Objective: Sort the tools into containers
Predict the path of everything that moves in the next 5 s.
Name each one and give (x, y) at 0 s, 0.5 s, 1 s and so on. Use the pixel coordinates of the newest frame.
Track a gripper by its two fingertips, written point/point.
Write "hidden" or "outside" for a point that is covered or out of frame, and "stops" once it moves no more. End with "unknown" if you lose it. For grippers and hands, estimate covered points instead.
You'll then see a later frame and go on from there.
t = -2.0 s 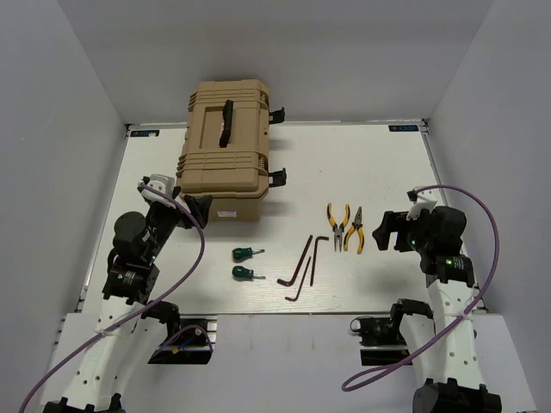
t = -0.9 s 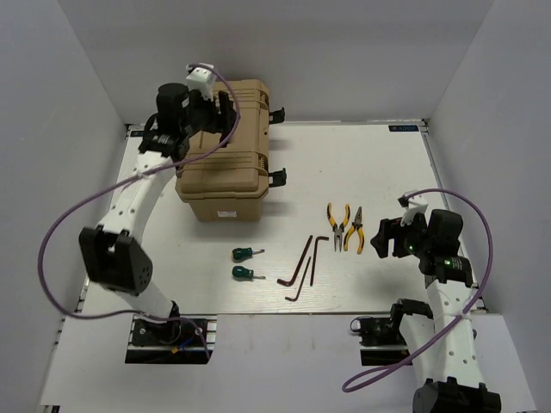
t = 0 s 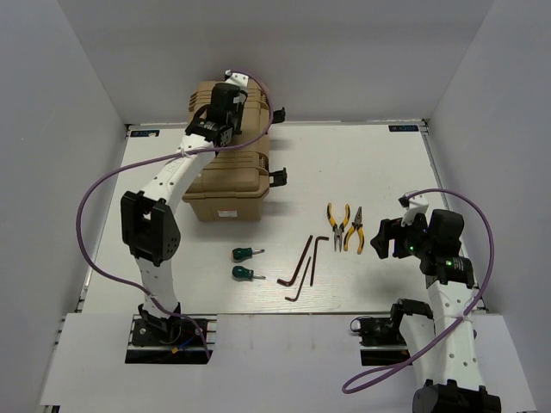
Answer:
tan toolbox: (226, 151) (226, 152) (227, 150) (215, 148) (212, 148) (211, 148) (209, 150) (209, 152) (213, 151) (223, 148) (225, 149)
robot's left gripper: (227, 120)/(234, 122) (225, 119)/(231, 121) (212, 115)/(218, 115) (178, 112)/(185, 110) (177, 113)/(183, 111) (178, 114)/(184, 112) (181, 117)/(187, 115) (181, 121)/(187, 118) (181, 121)/(186, 119) (162, 117)/(167, 114) (154, 124)/(159, 121)
robot's right gripper: (372, 241)/(394, 235) (371, 241)/(393, 235) (369, 242)/(389, 237) (362, 239)/(376, 234) (320, 183)/(329, 182) (268, 167)/(279, 167) (260, 177)/(271, 177) (261, 178)/(265, 179) (268, 181)/(272, 181) (286, 176)/(289, 177) (297, 177)/(300, 178)

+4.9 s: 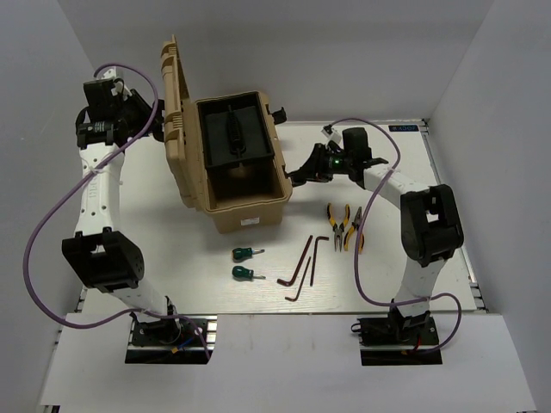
tan toolbox: (226, 149) (224, 148) (230, 151) (231, 151) (224, 150) (214, 149) (208, 148) (205, 148) stops
robot's left gripper: (155, 123)/(160, 120) (149, 129)/(156, 124) (98, 130)/(116, 114) (125, 166)/(132, 160) (150, 201)/(152, 200) (159, 215)/(159, 215) (152, 229)/(152, 229) (177, 232)/(177, 232) (196, 240)/(206, 239) (211, 214)/(211, 214) (214, 185)/(224, 194)
robot's right gripper: (296, 176)/(299, 177) (299, 178)/(303, 179) (308, 179)/(311, 181) (306, 179)/(309, 181) (299, 181)/(302, 183) (291, 185)/(294, 187) (284, 187)/(287, 189) (275, 194)/(284, 198) (290, 191)/(303, 194) (341, 195)/(345, 194) (334, 219)/(346, 214)

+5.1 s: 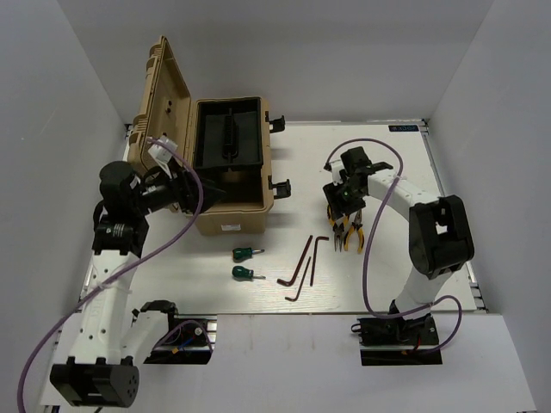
yellow-handled pliers: (338, 225) (338, 225) (338, 220) (328, 195) (271, 142) (246, 152) (229, 176) (224, 190) hidden hidden hidden
robot's left gripper: (217, 184)/(226, 193) (245, 165)/(256, 173) (249, 143)/(266, 151) (266, 149)/(281, 161) (271, 142)/(282, 166) (272, 152)/(283, 173) (267, 152)/(279, 174) (267, 161)/(271, 167) (285, 178)/(291, 185) (300, 207)/(310, 221) (296, 203)/(306, 219)
robot's right gripper: (333, 219)/(345, 214) (327, 221)/(340, 215) (333, 218)/(334, 218) (321, 193)/(322, 192) (269, 139)/(270, 139) (235, 157)/(235, 157) (238, 170)/(241, 167) (240, 176)/(244, 171) (330, 182)/(339, 176) (370, 248)/(388, 239) (371, 239)/(384, 231)

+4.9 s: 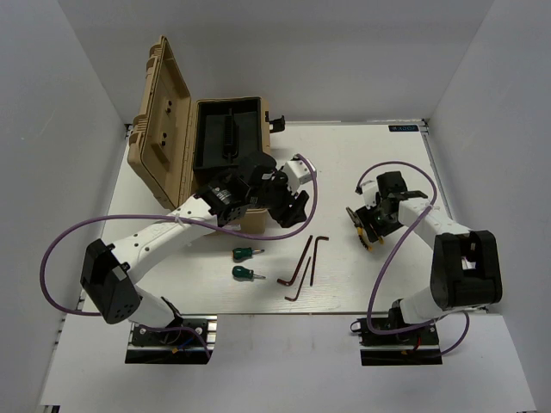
yellow-handled pliers: (364, 230) (362, 228) (339, 179) (279, 158) (245, 176) hidden (223, 200) stops
robot's left gripper: (296, 203)/(306, 218) (292, 199)/(302, 213) (283, 186)/(292, 201) (269, 178)/(280, 194) (260, 183)/(273, 199) (265, 198)/(265, 198) (298, 233)/(304, 241) (297, 245)/(302, 250) (299, 245)/(306, 252) stops
robot's right gripper: (371, 239)/(386, 231) (371, 235)/(374, 233) (353, 198)/(354, 198) (269, 162)/(270, 161) (250, 180)/(253, 177) (257, 168)/(257, 168) (362, 193)/(370, 190) (360, 222)/(360, 222) stops

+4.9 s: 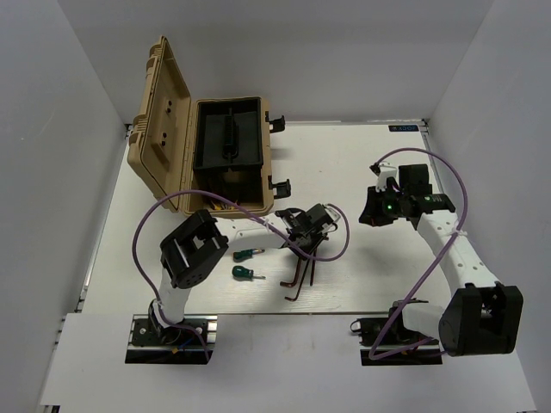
large hex key: (297, 264) (292, 260) (305, 241) (304, 199) hidden hidden hidden (247, 139) stops
robot's left gripper: (299, 249)/(305, 255) (302, 252)/(304, 254) (304, 249)/(305, 251) (335, 181)/(337, 182) (265, 107)/(267, 108) (252, 113)/(254, 114) (253, 108)/(263, 110) (290, 224)/(299, 232) (293, 269)/(302, 277) (298, 284)/(307, 292) (299, 283)/(308, 290)
robot's right gripper: (360, 219)/(360, 219) (361, 220)/(361, 220) (362, 219)/(363, 219) (361, 219)/(363, 218) (359, 221)/(362, 220) (358, 221)/(361, 221) (352, 225)/(353, 225) (348, 231)/(354, 230) (362, 223)/(362, 223) (367, 220)/(367, 220) (368, 217)/(368, 217)

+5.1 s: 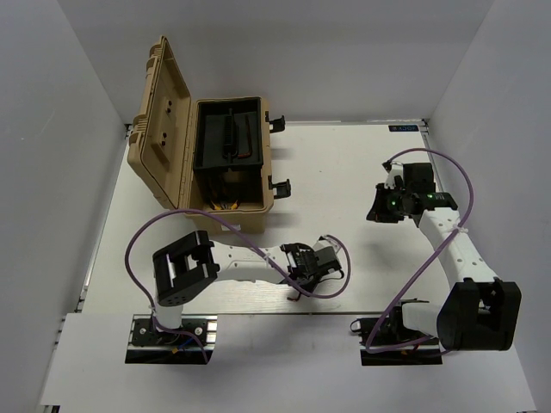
small hex key: (302, 281) (300, 278) (307, 263) hidden hidden hidden hidden (241, 134) stops
medium hex key: (325, 262) (328, 263) (329, 263) (329, 263) (329, 263) (329, 263) (329, 263) (327, 263) (327, 262) (331, 257) (323, 207)
robot's left gripper: (301, 284)/(307, 289) (303, 284)/(303, 284) (295, 267)/(295, 267) (301, 177)/(301, 177) (255, 111)/(255, 111) (238, 121)/(253, 122) (227, 149)/(250, 154) (222, 190)/(244, 199) (216, 203)/(237, 212) (216, 209)/(237, 219) (231, 219)/(241, 225)
robot's right gripper: (368, 217)/(368, 217) (368, 217)/(368, 217) (361, 217)/(368, 217) (360, 217)/(366, 217) (342, 226)/(347, 226) (331, 239)/(337, 238) (330, 253)/(336, 252) (321, 257)/(329, 257) (324, 257)/(328, 256) (328, 255)/(329, 254) (325, 206)/(325, 206)

